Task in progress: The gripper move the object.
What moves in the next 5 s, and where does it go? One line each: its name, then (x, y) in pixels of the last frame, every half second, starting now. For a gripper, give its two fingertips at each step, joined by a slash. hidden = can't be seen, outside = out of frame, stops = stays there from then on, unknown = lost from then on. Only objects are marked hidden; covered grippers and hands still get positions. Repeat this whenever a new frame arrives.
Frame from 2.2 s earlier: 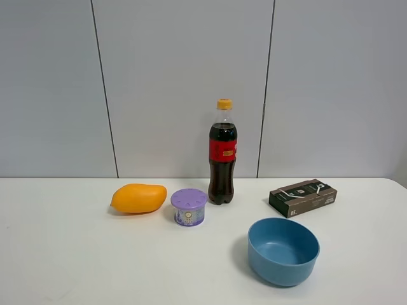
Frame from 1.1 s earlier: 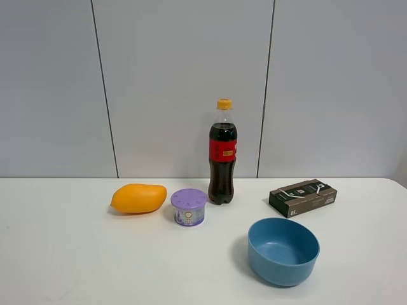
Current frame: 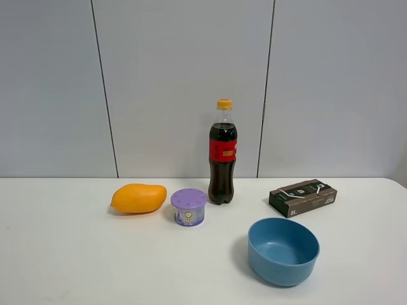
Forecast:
black robot gripper: outside outside outside (142, 39)/(185, 29) (139, 73)/(175, 60) (134, 125)/(159, 110) (129, 178)/(144, 159) (135, 200)/(146, 179) (137, 211)/(148, 189) (139, 217)/(149, 196) (143, 213)/(151, 199)

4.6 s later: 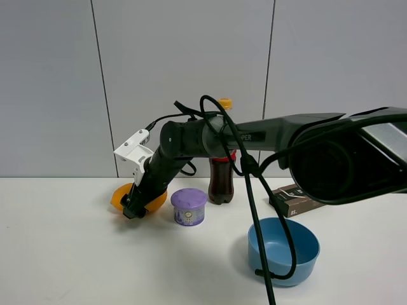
orange mango: (139, 198) (140, 198) (127, 147) hidden hidden hidden (393, 134) (406, 181) (393, 217) (379, 238) (373, 241)
black robot gripper: (140, 217)/(149, 196) (144, 213)/(151, 199) (132, 161)/(141, 146) outside outside outside (373, 153)/(406, 149) (394, 194)/(406, 194) (372, 223)/(405, 225) (352, 239)/(401, 242) (348, 237)/(398, 241)

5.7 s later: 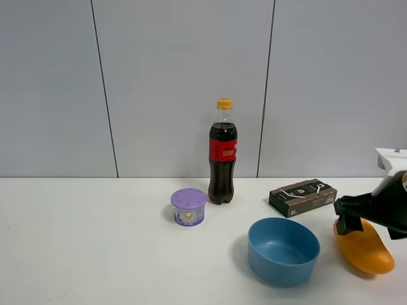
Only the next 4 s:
black robot gripper: (342, 234)/(394, 239) (380, 136)/(406, 137) outside outside outside outside outside outside outside

